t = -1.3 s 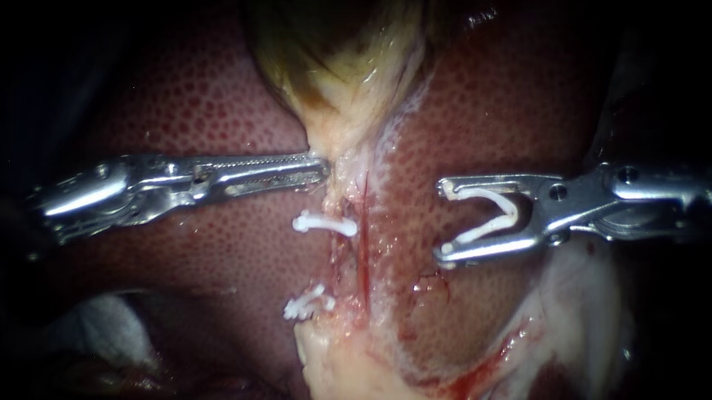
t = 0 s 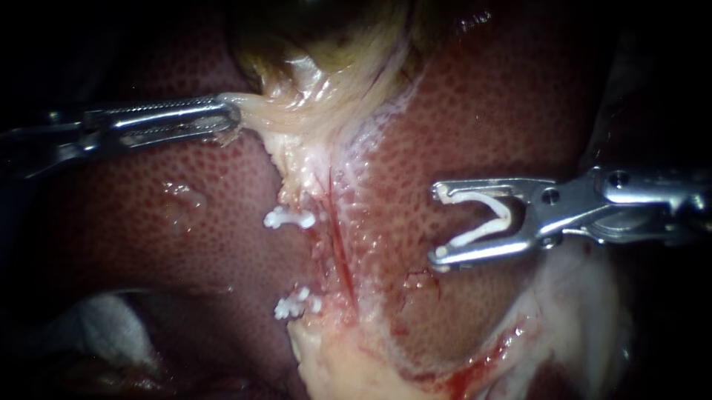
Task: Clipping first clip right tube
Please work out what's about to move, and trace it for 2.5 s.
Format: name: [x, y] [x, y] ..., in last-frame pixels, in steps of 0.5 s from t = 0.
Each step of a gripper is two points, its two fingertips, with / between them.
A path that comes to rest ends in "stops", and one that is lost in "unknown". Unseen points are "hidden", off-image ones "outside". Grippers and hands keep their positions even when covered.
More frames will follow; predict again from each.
open white surgical clip: [477, 221] [422, 253] [375, 288] [350, 294] [346, 288] [346, 282]
right gripper: [433, 190]/[431, 262] [391, 228]/[381, 285] [354, 266]/[340, 313] [333, 272]/[316, 318] [326, 272]/[311, 311] [323, 274]/[314, 297]

